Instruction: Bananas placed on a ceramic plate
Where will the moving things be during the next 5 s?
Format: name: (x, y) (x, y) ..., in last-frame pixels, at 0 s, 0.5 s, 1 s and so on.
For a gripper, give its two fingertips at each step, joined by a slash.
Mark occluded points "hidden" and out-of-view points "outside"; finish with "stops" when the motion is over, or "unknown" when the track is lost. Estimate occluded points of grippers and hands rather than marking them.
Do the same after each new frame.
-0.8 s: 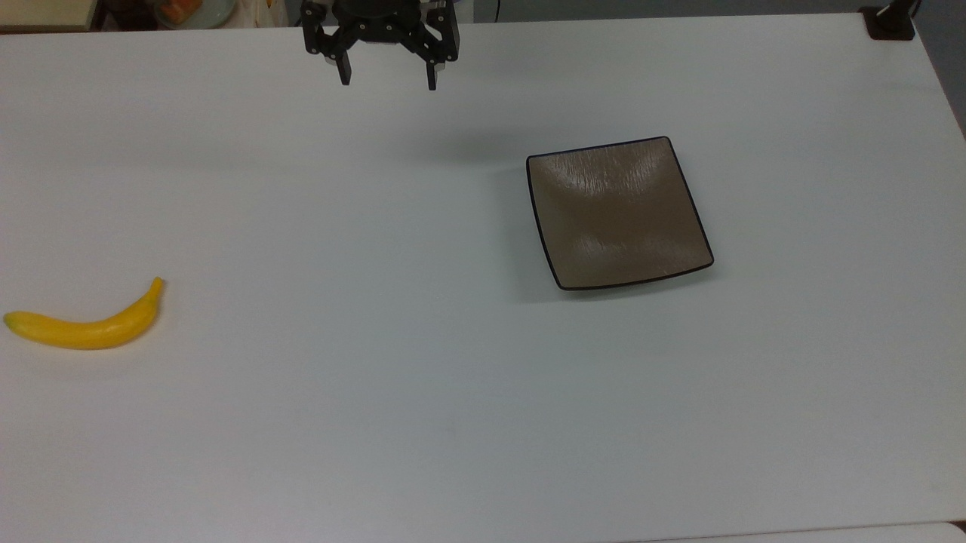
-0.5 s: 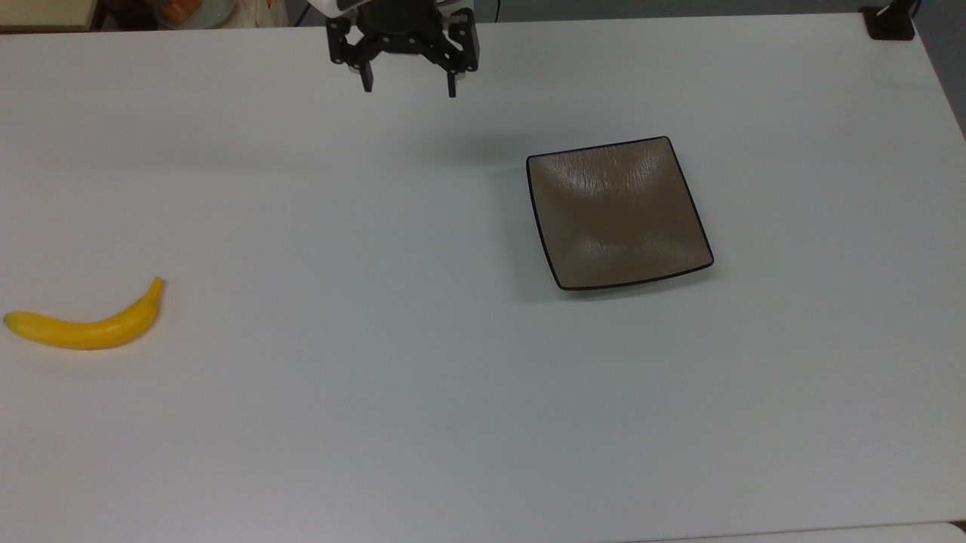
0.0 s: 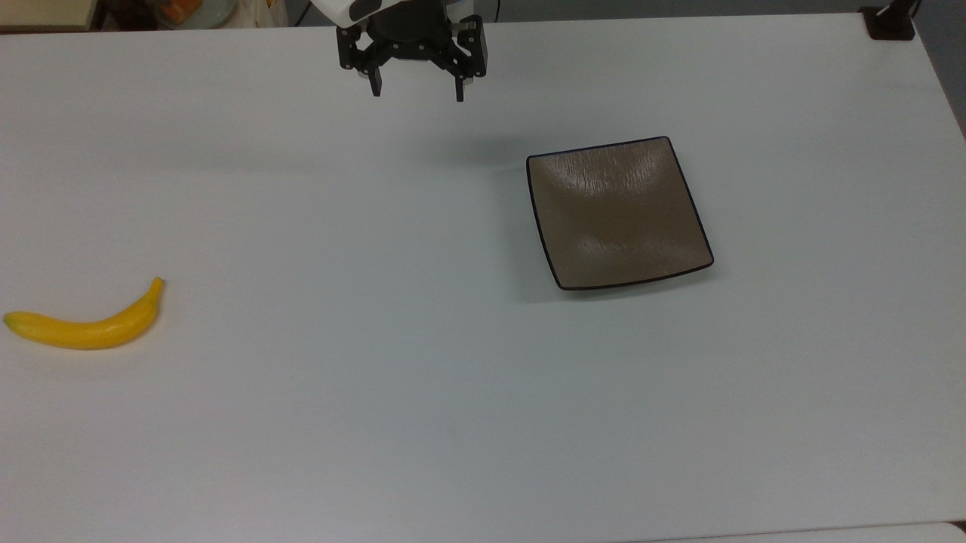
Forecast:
yellow banana: (92, 327) (92, 327) (92, 327) (92, 327) (92, 327) (92, 327) (92, 327) (92, 327) (85, 328) (85, 319) (111, 293)
gripper: (381, 91)/(457, 96) (381, 91)/(457, 96) (377, 90)/(452, 98) (309, 138)/(377, 161) (219, 183)/(259, 224) (143, 199)/(160, 248) (55, 245)/(56, 297) (66, 288)/(68, 339) (76, 322)/(76, 347) (74, 328)/(74, 345) (110, 295)/(113, 312)

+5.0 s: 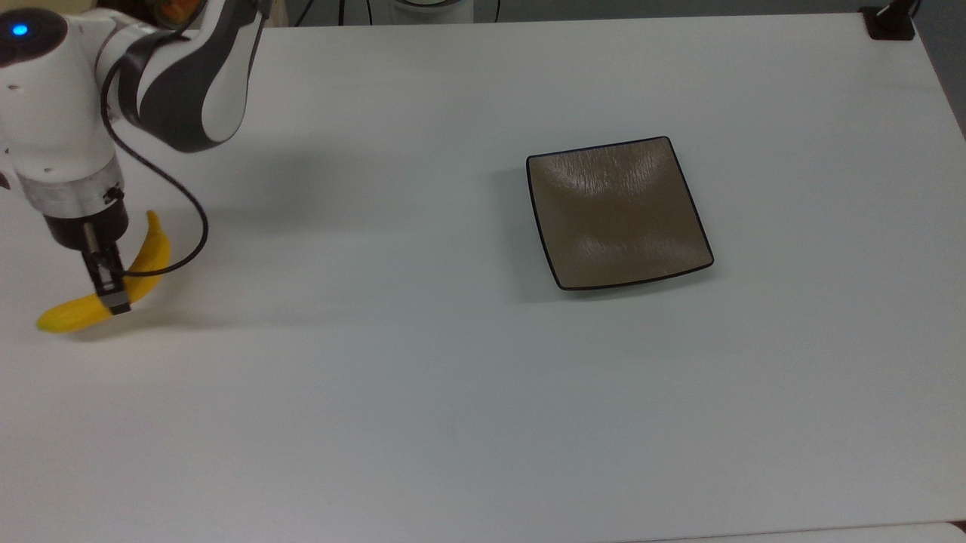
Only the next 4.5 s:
yellow banana: (116, 290) (247, 259) (374, 228) (509, 199) (593, 202) (596, 211) (608, 210) (617, 208) stops
gripper: (116, 291)/(120, 308) (249, 261)/(261, 276) (377, 224)/(395, 235) (518, 194)/(540, 200) (586, 180)/(625, 185) (572, 176)/(644, 184) (534, 133)/(606, 131) (441, 70)/(517, 64) (390, 41)/(471, 39) (377, 44)/(458, 43)

